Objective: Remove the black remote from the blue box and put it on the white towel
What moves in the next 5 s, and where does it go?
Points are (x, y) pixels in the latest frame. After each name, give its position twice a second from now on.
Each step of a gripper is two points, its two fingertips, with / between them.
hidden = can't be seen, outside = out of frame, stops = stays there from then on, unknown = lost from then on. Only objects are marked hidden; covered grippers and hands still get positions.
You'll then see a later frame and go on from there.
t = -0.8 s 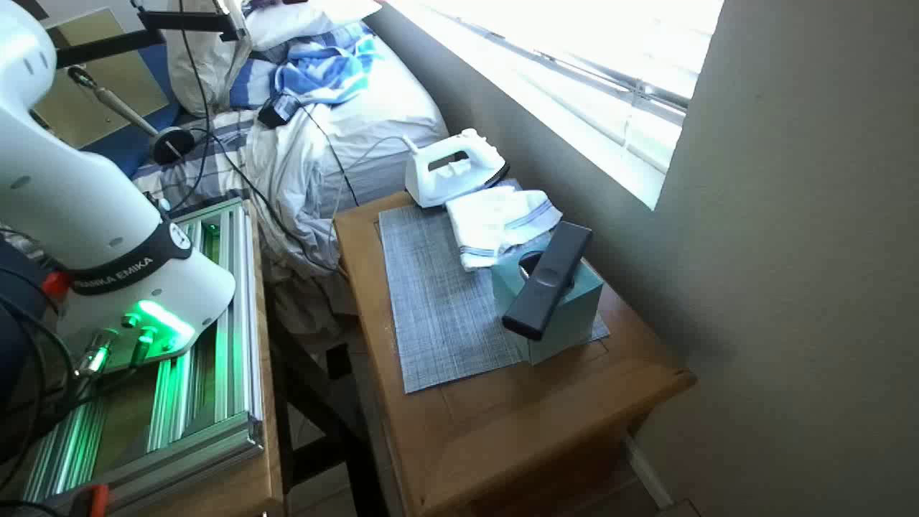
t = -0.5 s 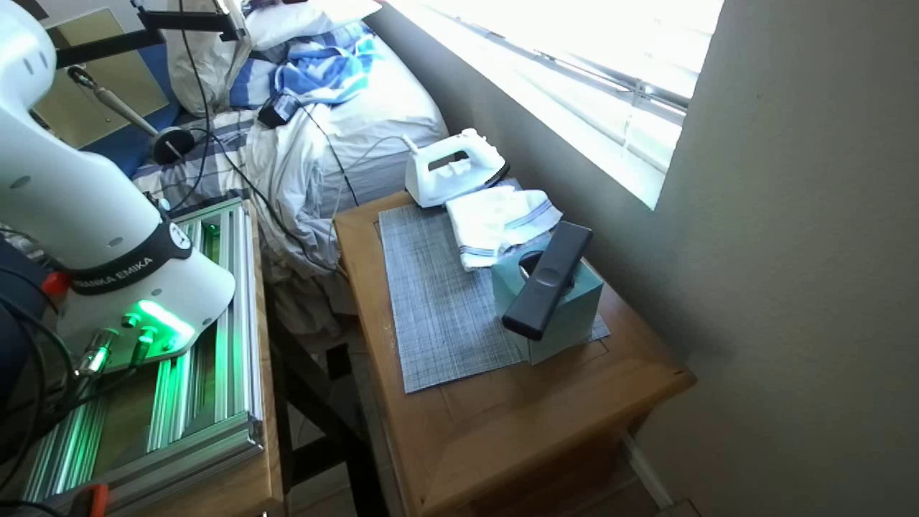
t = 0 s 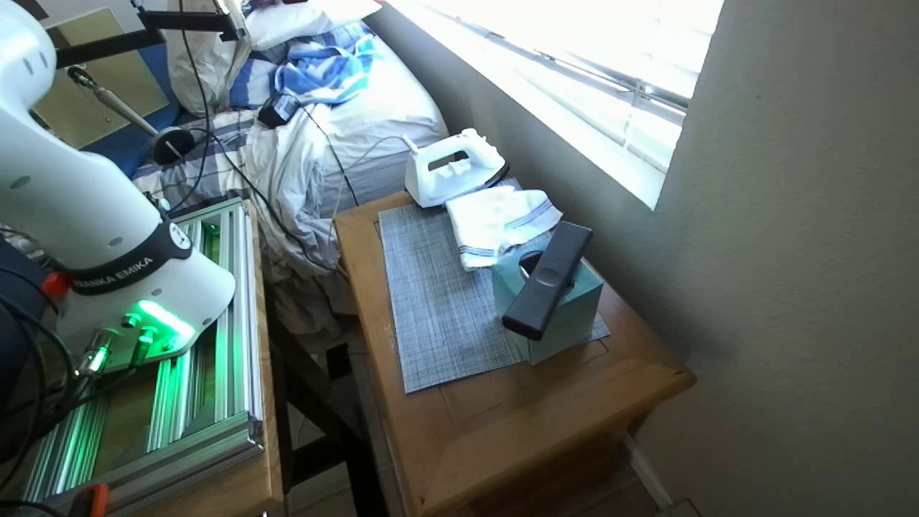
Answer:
gripper: outside outside outside (445, 84)/(416, 58) (499, 197)/(464, 159) (535, 201)/(484, 170) (559, 271)/(501, 243) (573, 281)/(515, 252) (586, 274)/(525, 249) (580, 289)/(519, 266) (563, 288)/(525, 275)

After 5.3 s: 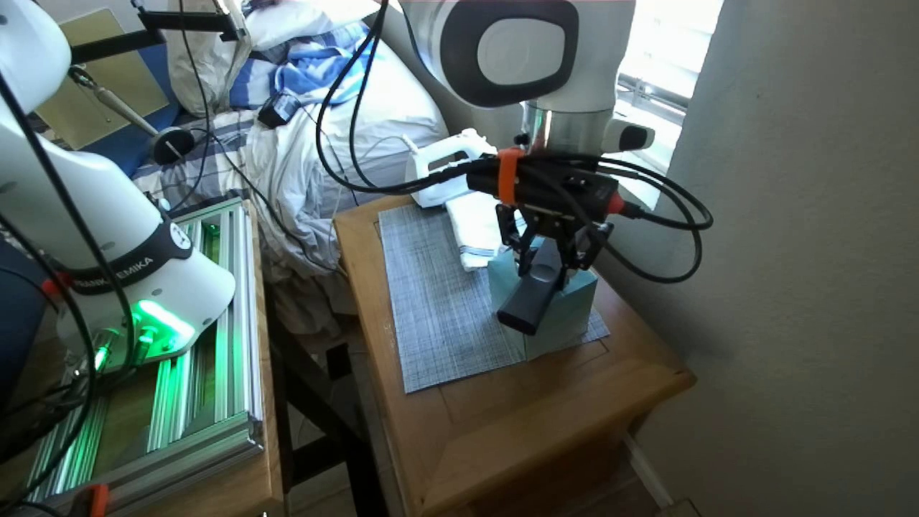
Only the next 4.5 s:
black remote: (541, 276) (539, 273) (511, 258) (448, 202) (427, 173) (437, 171) (462, 183) (479, 191) (488, 205) (490, 214)
gripper: (560, 286)/(526, 275) (558, 285)/(525, 274) (533, 267)/(501, 254) (465, 212)/(438, 202) (427, 168)/(408, 158) (446, 175)/(427, 164) (466, 193)/(453, 179) (479, 203)/(469, 189) (489, 217)/(479, 204) (489, 216)/(471, 193)

